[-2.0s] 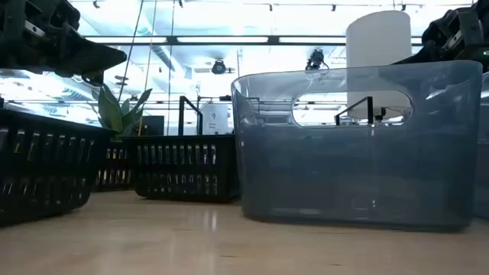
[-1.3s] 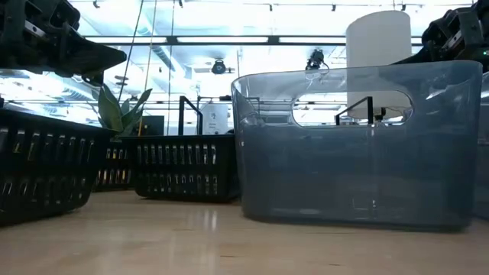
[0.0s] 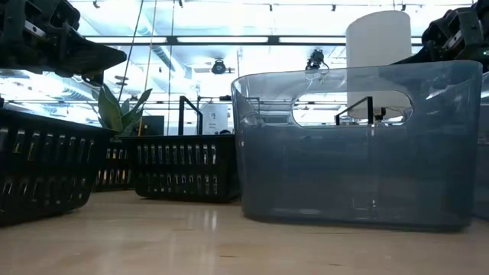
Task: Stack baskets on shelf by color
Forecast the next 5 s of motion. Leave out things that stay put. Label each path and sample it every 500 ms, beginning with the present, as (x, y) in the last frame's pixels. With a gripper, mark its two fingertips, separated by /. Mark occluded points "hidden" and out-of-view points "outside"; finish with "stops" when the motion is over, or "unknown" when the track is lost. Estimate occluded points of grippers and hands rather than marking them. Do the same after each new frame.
translucent gray bin: (307, 157) (307, 157) (307, 157) (307, 157) (307, 157) (307, 157) (307, 157) (307, 157) (313, 103) (341, 61) (400, 39)
robot's right gripper: (378, 70)/(378, 71) (380, 36)/(380, 36) (371, 59)/(371, 60) (350, 92)/(350, 93) (307, 99)/(309, 102) (291, 124)/(293, 125) (290, 153)/(291, 153) (292, 152)/(292, 152) (286, 101)/(286, 101) (305, 37)/(304, 37) outside

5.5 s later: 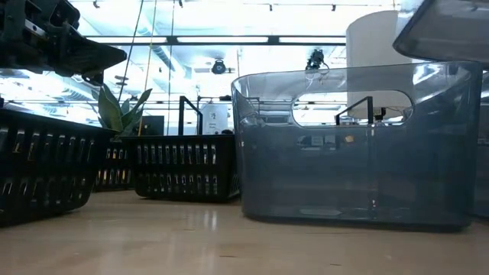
translucent gray bin: (460, 17) (470, 36) (479, 56) (481, 86) (480, 118) stops
translucent gray bin: (357, 147) (357, 147) (357, 147) (357, 147) (357, 147) (357, 147) (357, 147) (352, 137) (340, 113) (343, 37) (403, 10)
robot's right gripper: outside outside outside outside (477, 46)/(439, 48) (323, 58)/(301, 55) (268, 111)/(250, 105) (271, 139)/(258, 135) (268, 120)/(267, 120) (283, 6)/(283, 6) outside

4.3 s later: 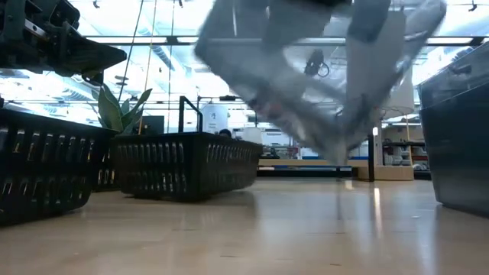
translucent gray bin: (321, 53) (376, 11) (443, 7) (484, 10) (485, 26) (487, 52) (487, 107) stops
robot's right gripper: (266, 52)/(266, 52) outside outside outside outside outside (486, 65)/(467, 66) (452, 11)/(418, 21) outside outside outside

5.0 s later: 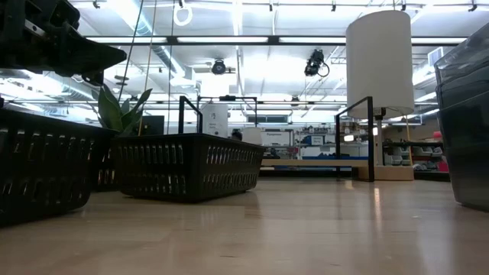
translucent gray bin: (487, 124) (487, 124) (481, 124) (439, 92) (397, 60) (323, 60) (304, 98) (315, 119) (321, 124) (328, 129) (329, 130)
translucent gray bin: (487, 107) (487, 107) (481, 108) (439, 79) (397, 49) (324, 53) (305, 94) (315, 116) (321, 120) (328, 125) (329, 126)
translucent gray bin: (487, 149) (487, 149) (481, 150) (439, 112) (397, 75) (322, 69) (303, 104) (315, 125) (321, 129) (328, 134) (329, 134)
robot's right gripper: outside outside outside outside (458, 72)/(456, 72) (338, 66)/(337, 66) (311, 104)/(311, 104) (323, 120)/(322, 120) (335, 134)/(334, 134) (333, 126)/(331, 127) (305, 86)/(304, 89)

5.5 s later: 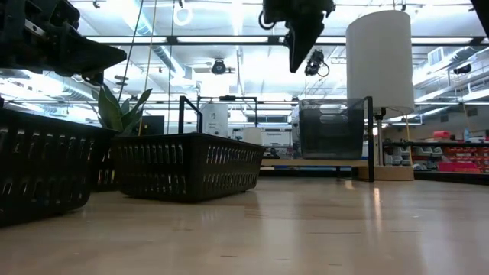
robot's left gripper: (126, 56)/(124, 55) (126, 56)/(124, 55) (126, 56)/(124, 55) (126, 42)/(125, 39) (137, 42)/(137, 42) (147, 45)/(147, 44) (130, 49)/(130, 48) (95, 81)/(90, 76) (75, 116)/(59, 111) (50, 135)/(18, 137) (54, 140)/(24, 142)
robot's right gripper: (294, 67)/(292, 72) (291, 63)/(288, 71) outside/(331, 15) outside (403, 5)/(380, 29) (415, 29)/(402, 41) (405, 38)/(399, 42) (401, 37)/(396, 42) stops

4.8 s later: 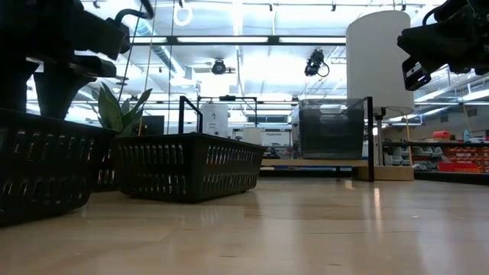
black slotted basket: (188, 167) (188, 167) (188, 167) (188, 167) (185, 167) (182, 167) (178, 167) stops
black slotted basket: (86, 164) (86, 164) (83, 161) (102, 118) (124, 123) (148, 139) (171, 156) (176, 160) stops
black slotted basket: (37, 166) (37, 166) (37, 166) (37, 166) (37, 166) (37, 166) (37, 166) (37, 166) (37, 166) (37, 164) (68, 64)
robot's left gripper: (53, 136)/(19, 138) (40, 164)/(14, 169) (28, 166)/(27, 166) (68, 125)/(68, 125) (141, 60)/(140, 60) (160, 94)/(159, 94) (154, 99)/(140, 97) outside (54, 127)/(13, 123) (26, 168)/(13, 169) (63, 84)/(61, 84)

